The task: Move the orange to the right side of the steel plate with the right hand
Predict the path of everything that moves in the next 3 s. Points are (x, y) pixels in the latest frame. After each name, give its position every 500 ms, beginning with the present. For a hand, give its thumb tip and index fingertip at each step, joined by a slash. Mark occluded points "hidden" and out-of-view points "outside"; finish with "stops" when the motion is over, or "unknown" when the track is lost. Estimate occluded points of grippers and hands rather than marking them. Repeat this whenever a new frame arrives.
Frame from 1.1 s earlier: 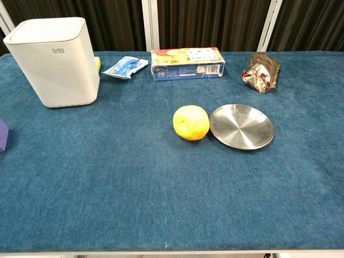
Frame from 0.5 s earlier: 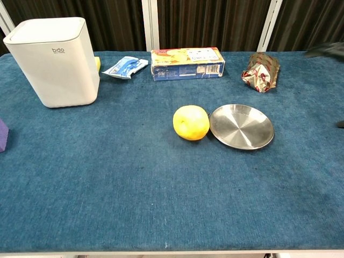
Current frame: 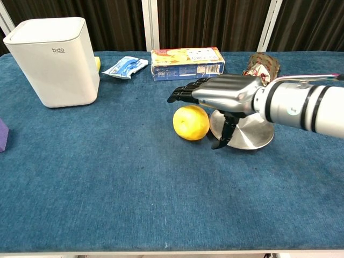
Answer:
orange: (191, 123) (196, 118) (229, 81) (286, 102) (302, 123) stops
five-fingered robot hand: (213, 147)/(168, 101) (208, 135)/(181, 102) (241, 101)/(218, 63) (296, 120)/(275, 84) (317, 138)/(293, 95) (330, 133)/(299, 77) outside

